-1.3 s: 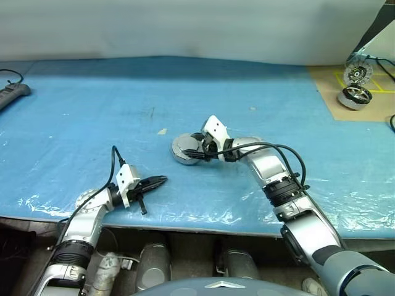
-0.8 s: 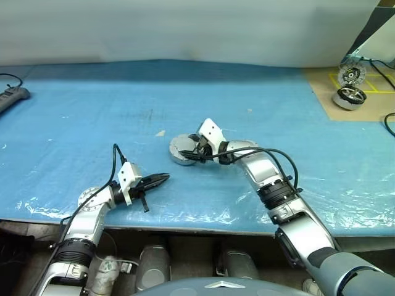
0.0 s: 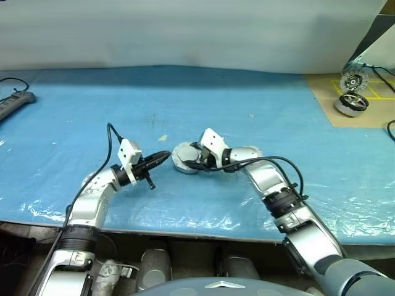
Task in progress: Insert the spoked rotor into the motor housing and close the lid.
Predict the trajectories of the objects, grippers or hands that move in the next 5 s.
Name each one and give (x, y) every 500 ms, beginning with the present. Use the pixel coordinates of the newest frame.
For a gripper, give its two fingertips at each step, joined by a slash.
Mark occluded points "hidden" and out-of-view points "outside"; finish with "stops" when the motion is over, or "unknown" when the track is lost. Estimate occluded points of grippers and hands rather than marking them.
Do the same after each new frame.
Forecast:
round silver motor housing: (187, 158) (192, 164) (195, 165) (196, 164) (196, 163) (196, 163) (195, 162) (193, 159) (193, 140) (192, 124) (189, 123)
left gripper: (171, 152)/(170, 155) (179, 158)/(178, 161) (186, 165)/(184, 168) (186, 164)/(184, 167) (187, 164)/(185, 167) (186, 164)/(184, 167) (184, 164)/(182, 167) (176, 157)/(175, 160) (167, 132)/(166, 137) (173, 123)/(171, 129) (191, 121)/(187, 133)
right gripper: (182, 162)/(190, 144) (187, 169)/(194, 150) (191, 171)/(197, 153) (200, 169)/(205, 161) (209, 168)/(213, 168) (207, 166)/(211, 170) (205, 162)/(209, 166) (204, 155)/(207, 161) (205, 136)/(208, 145) (206, 121)/(207, 132) (203, 120)/(205, 130)

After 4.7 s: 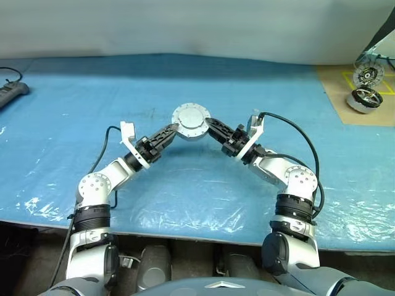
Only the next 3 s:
round silver motor housing: (191, 121) (190, 124) (191, 124) (185, 119) (173, 116) (162, 120) (152, 123)
left gripper: (178, 125)/(177, 131) (195, 120)/(190, 132) (199, 117)/(193, 129) (192, 112)/(187, 123) (176, 108)/(171, 119) (160, 108)/(151, 118) (144, 109)/(131, 118)
right gripper: (206, 118)/(207, 129) (204, 121)/(206, 131) (205, 121)/(207, 131) (204, 118)/(207, 129) (205, 121)/(207, 131) (205, 129)/(208, 137) (206, 138)/(208, 142)

